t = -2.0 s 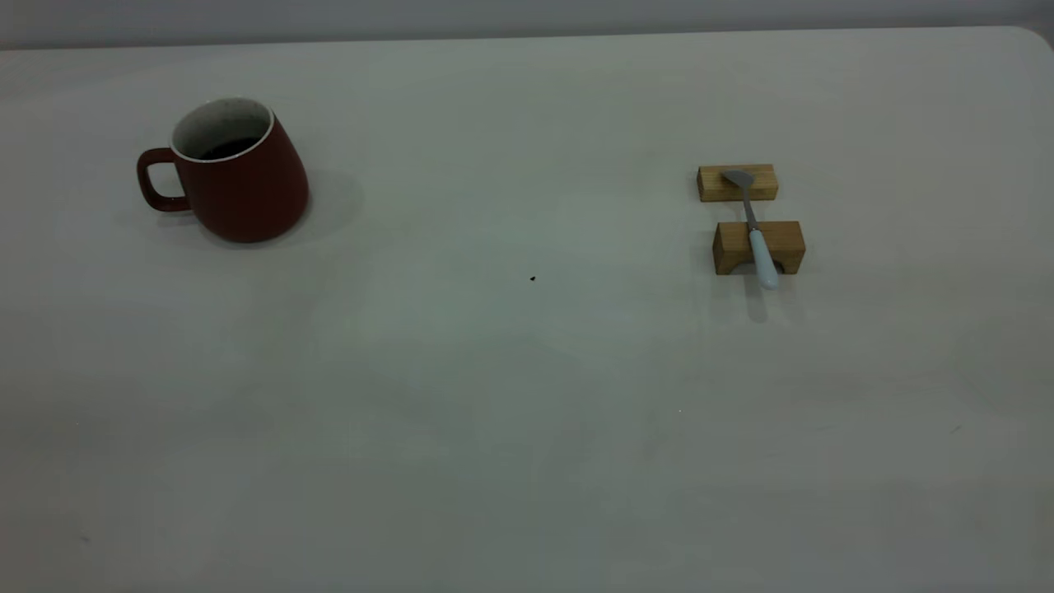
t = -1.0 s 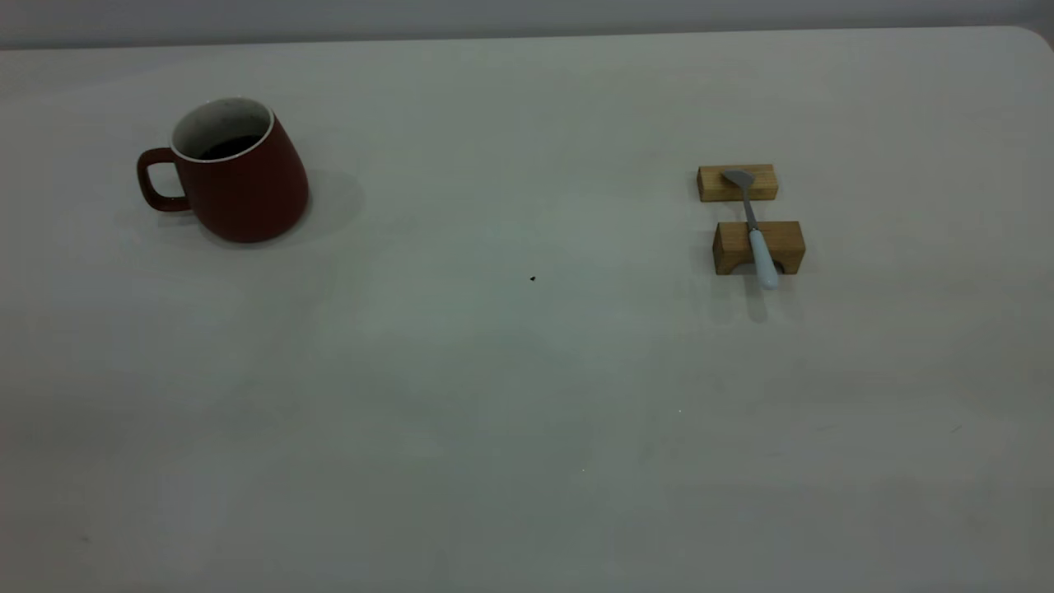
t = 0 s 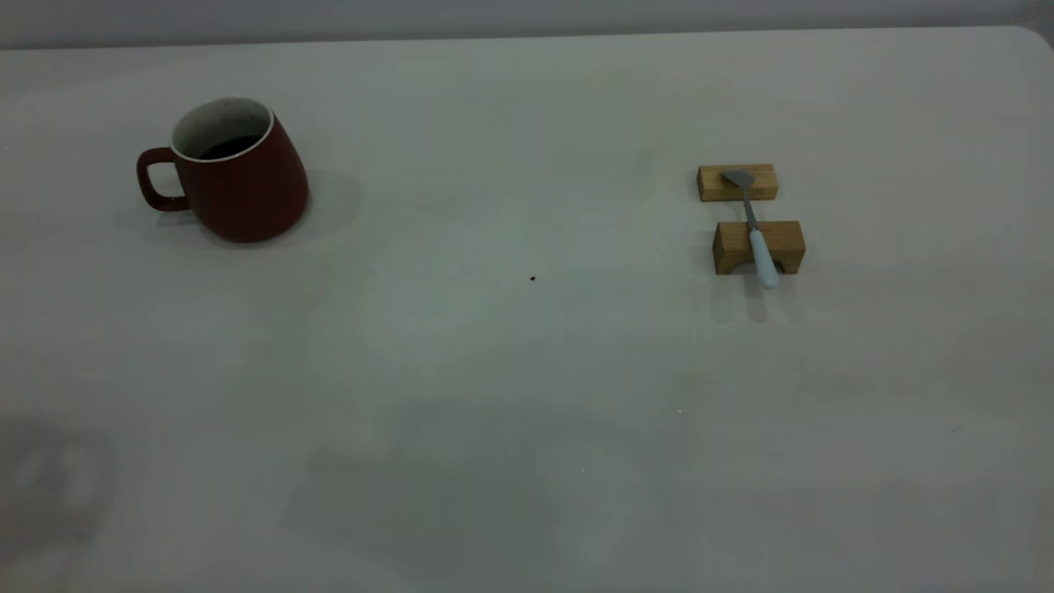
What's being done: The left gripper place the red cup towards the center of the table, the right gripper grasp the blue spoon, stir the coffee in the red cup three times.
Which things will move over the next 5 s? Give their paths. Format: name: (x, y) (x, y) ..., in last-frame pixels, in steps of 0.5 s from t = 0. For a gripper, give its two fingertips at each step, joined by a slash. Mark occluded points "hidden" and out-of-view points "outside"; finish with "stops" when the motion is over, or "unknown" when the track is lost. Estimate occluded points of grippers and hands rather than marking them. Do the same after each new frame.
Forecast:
red cup: (231, 170) (231, 170) (231, 169) (234, 169) (237, 168) (318, 171) (399, 174) (464, 176) stops
robot's left gripper: outside outside (17, 56)/(49, 76) (113, 118)/(117, 150) (185, 151)/(179, 189) (299, 139)/(289, 180) (409, 140)/(401, 183) (408, 87)/(404, 130) outside outside outside

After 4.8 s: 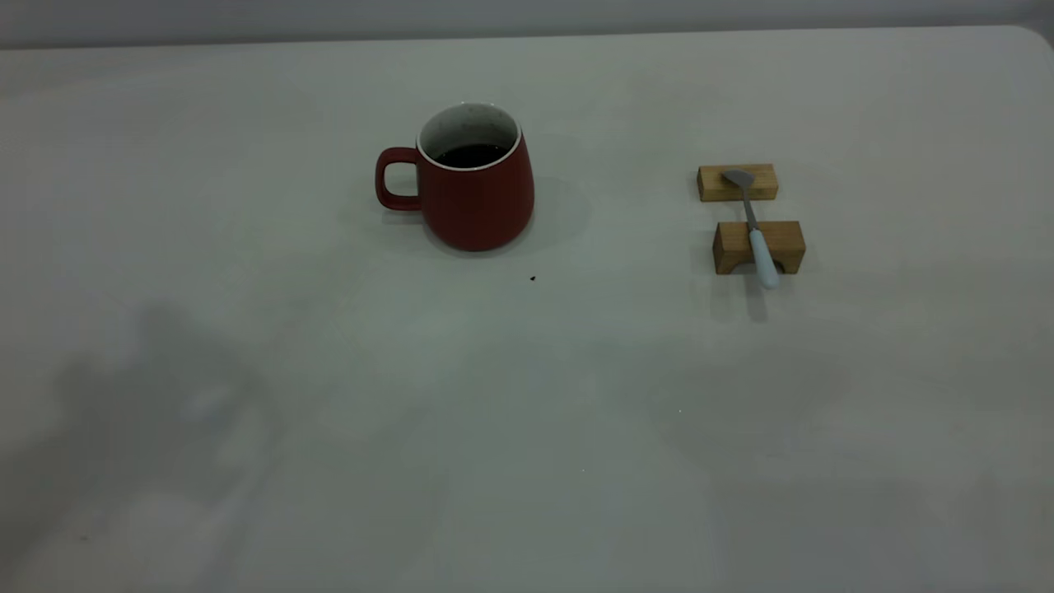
robot's right gripper: outside outside outside outside outside outside outside (795, 113)/(870, 127) (755, 192)/(830, 190) (736, 247)/(808, 245) (727, 282)/(795, 283)

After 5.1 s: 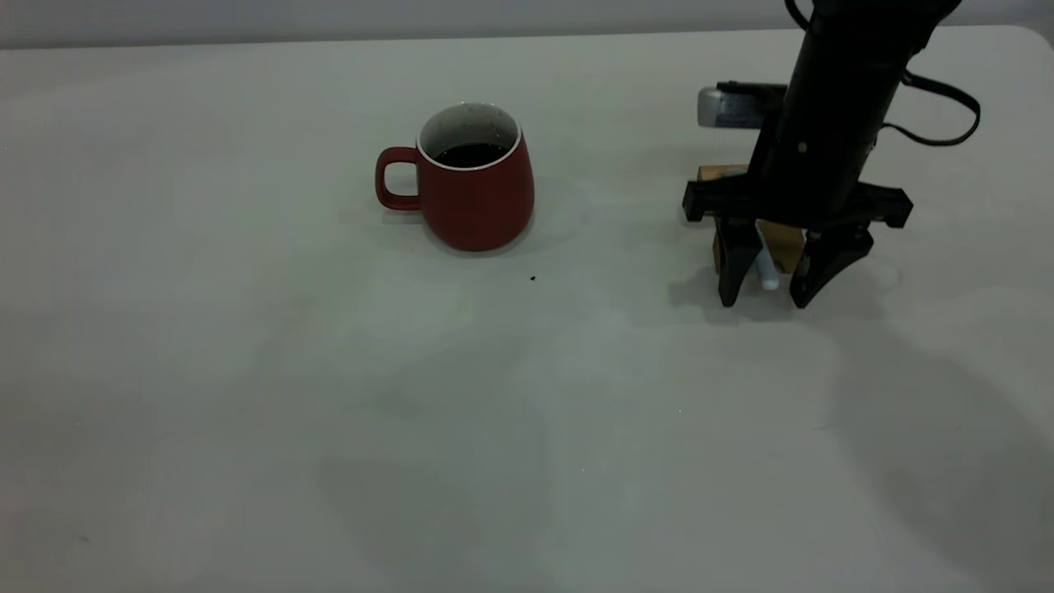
blue-handled spoon: (754, 229) (762, 233) (788, 167) (646, 69) hidden hidden (453, 32) (449, 98) (444, 122) (463, 124) (460, 122)
robot's right gripper: (728, 295)/(796, 295) (754, 298)/(769, 298) (785, 227)/(799, 226) (552, 85)/(565, 97) outside outside outside (386, 33)/(384, 43) (387, 69)/(386, 79) (407, 66)/(407, 76) (423, 75)/(424, 87)

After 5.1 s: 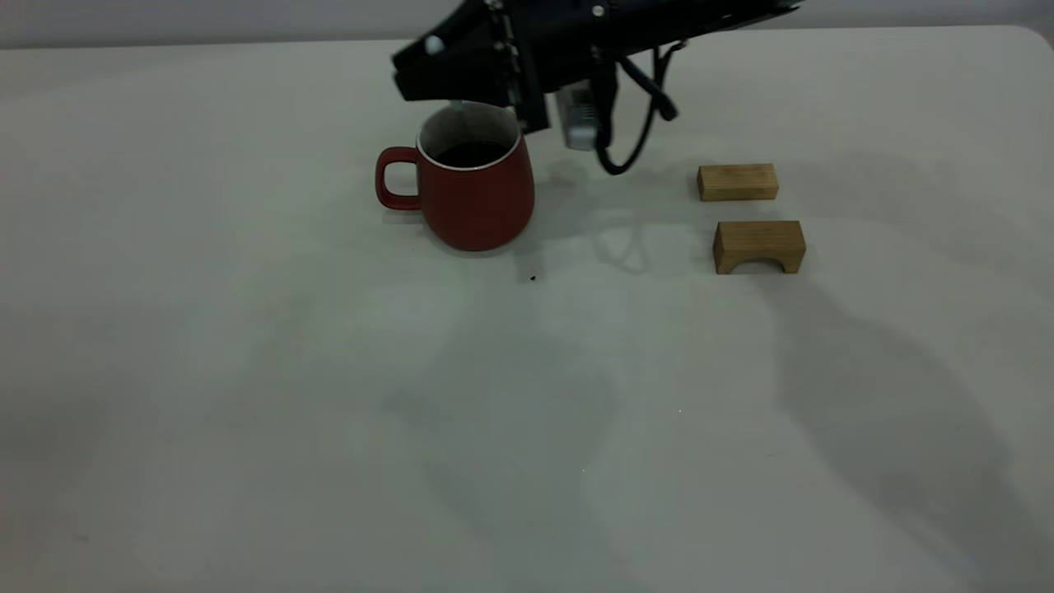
blue-handled spoon: (459, 122) (468, 106) (455, 109) (449, 126) (449, 135) (451, 141) (471, 163) (478, 171) stops
robot's right gripper: (403, 68)/(404, 79) (402, 40)/(402, 52) (425, 65)/(425, 75) (383, 74)/(382, 85) (400, 65)/(399, 76) (388, 55)/(386, 74) (386, 66)/(408, 137) (480, 102)/(529, 139) outside outside outside

